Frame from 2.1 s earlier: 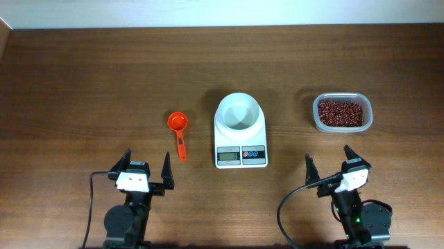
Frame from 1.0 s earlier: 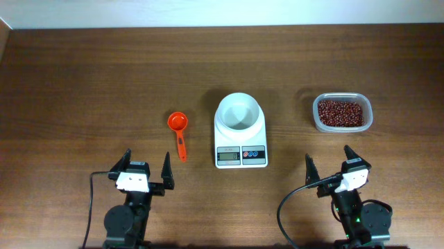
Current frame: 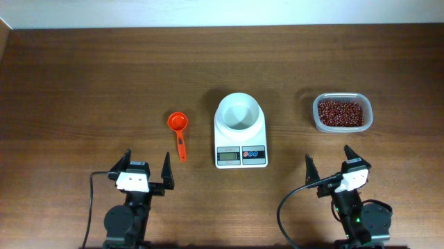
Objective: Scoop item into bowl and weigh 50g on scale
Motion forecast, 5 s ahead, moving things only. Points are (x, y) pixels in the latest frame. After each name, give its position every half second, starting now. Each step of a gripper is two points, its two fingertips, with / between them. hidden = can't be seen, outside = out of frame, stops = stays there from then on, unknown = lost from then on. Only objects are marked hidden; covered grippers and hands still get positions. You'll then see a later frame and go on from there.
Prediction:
left gripper: (128, 149)/(168, 152) (128, 149)/(168, 152) (128, 149)/(168, 152) (128, 148)/(168, 152) (127, 147)/(167, 151) (133, 143)/(171, 145) (139, 130)/(173, 129) (145, 131)/(176, 125) (151, 137)/(183, 130) (165, 133)/(199, 128) (170, 132)/(194, 128)

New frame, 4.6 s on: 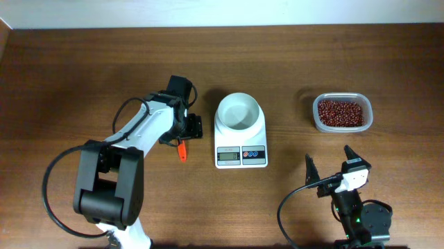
orange measuring scoop: (179, 131) (179, 131) (180, 131) (198, 121) (202, 120) (202, 120) (202, 123) (205, 129) (212, 125) (207, 113) (199, 111)
left gripper: (165, 133)/(199, 127) (171, 132)/(193, 129) (177, 131)/(187, 130) (194, 125)/(202, 123) (198, 124)/(206, 122) (198, 124)/(206, 122) (199, 128)/(206, 125) (203, 134)/(209, 131) (212, 131)/(216, 126) (207, 120)/(211, 113) (199, 117)/(203, 110)
right gripper: (307, 154)/(346, 145) (307, 154)/(346, 145) (307, 154)/(346, 145) (307, 154)/(346, 145) (307, 154)/(346, 145) (307, 154)/(346, 145) (308, 153)/(348, 145) (308, 152)/(349, 142) (305, 138)/(341, 127) (282, 121)/(301, 113) (235, 123)/(238, 117)

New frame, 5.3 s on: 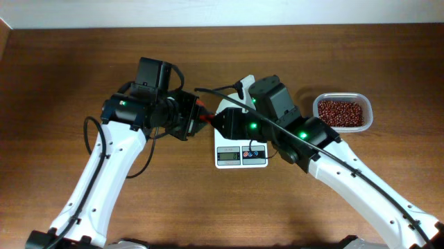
orange measuring scoop: (204, 114) (205, 114) (207, 115) (253, 114) (310, 112) (345, 111) stops
left gripper: (205, 121)/(207, 112) (205, 121)/(207, 112) (201, 131)/(210, 99) (203, 130)/(210, 97) (207, 128)/(210, 98) (201, 130)/(202, 104) (227, 162)/(236, 142) (251, 160)/(256, 153) stops
right gripper: (210, 122)/(212, 118) (210, 120)/(211, 115) (210, 120)/(211, 116) (255, 116)/(258, 112) (312, 109)/(317, 107) (340, 98)/(361, 99) (338, 94)/(366, 97) stops

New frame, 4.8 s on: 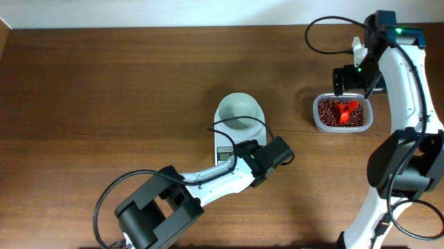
left gripper: (251, 158)/(256, 154) (253, 158)/(257, 155) (232, 144)/(237, 131) (212, 130)/(217, 108) (226, 142)/(234, 118) (239, 153)/(250, 129) stops
right gripper: (338, 94)/(366, 97) (338, 94)/(366, 97) (338, 94)/(366, 97) (338, 94)/(366, 97) (338, 94)/(366, 97) (338, 94)/(366, 97) (338, 94)/(366, 97) (342, 87)/(370, 92) (340, 97)/(369, 106) (336, 114)/(363, 121) (343, 111)/(361, 115)

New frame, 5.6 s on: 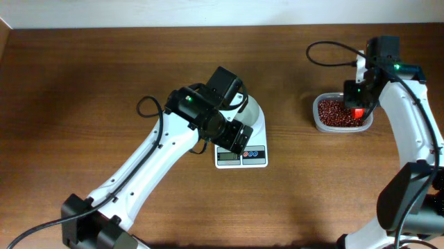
orange measuring scoop: (357, 109) (354, 110) (350, 111) (340, 107) (303, 104) (266, 101) (251, 97) (250, 94) (261, 88) (341, 107) (354, 110)
right gripper: (352, 106)/(359, 107) (354, 108)/(358, 107) (355, 111)/(356, 107) (350, 108)/(351, 104) (313, 104)/(313, 100) (275, 100)/(275, 96) (257, 97)/(257, 92) (253, 95)/(254, 91) (265, 90)/(265, 85) (344, 107)/(345, 102) (358, 110)/(359, 105)

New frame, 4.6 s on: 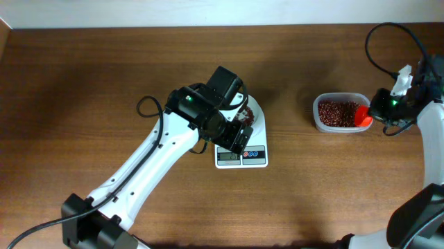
orange measuring scoop: (366, 115) (351, 109) (354, 109) (314, 104) (274, 99) (249, 95) (249, 93) (248, 91) (248, 91) (253, 84) (253, 81)
right gripper: (368, 114)/(369, 109) (356, 109)/(357, 104) (361, 111)/(362, 107) (321, 105)/(321, 101) (280, 99)/(280, 95) (255, 95)/(255, 91) (252, 95)/(252, 90) (248, 94)/(249, 90) (250, 93)/(250, 89) (256, 89)/(257, 85) (256, 86)/(258, 82)

